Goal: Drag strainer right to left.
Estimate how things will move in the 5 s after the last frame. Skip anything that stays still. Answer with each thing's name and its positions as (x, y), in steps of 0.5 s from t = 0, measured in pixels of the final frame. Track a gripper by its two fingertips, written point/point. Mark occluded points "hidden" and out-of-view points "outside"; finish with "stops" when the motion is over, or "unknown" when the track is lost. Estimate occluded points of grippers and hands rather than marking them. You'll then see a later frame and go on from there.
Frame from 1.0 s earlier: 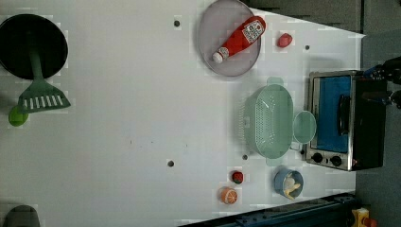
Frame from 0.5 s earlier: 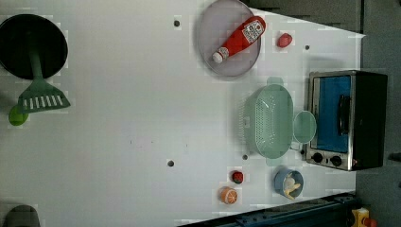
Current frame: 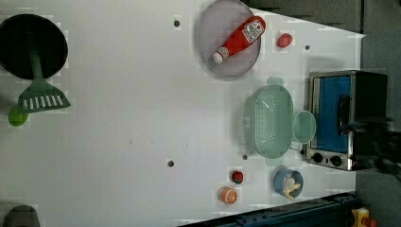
green oval strainer: (269, 122) (269, 122) (268, 122) (263, 121) (258, 121) (240, 128) (215, 123) (187, 134) (187, 122) (166, 126) (155, 129)
black robot gripper: (342, 127)/(351, 161) (273, 129)/(284, 153) (260, 108)/(265, 134) (253, 109)/(256, 136) (245, 110)/(247, 138) (216, 115)/(218, 142) (195, 113)/(197, 143) (170, 116)/(173, 145) (164, 107)/(165, 137) (139, 111)/(141, 144) (164, 104)/(168, 138)

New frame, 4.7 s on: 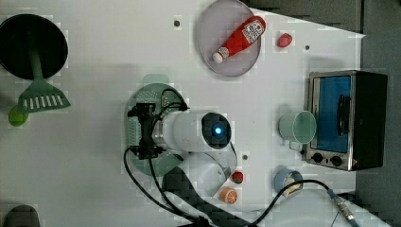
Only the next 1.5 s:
black robot gripper: (128, 114)/(130, 148) (192, 95)/(198, 130) (257, 76)/(266, 113) (293, 66)/(305, 103)

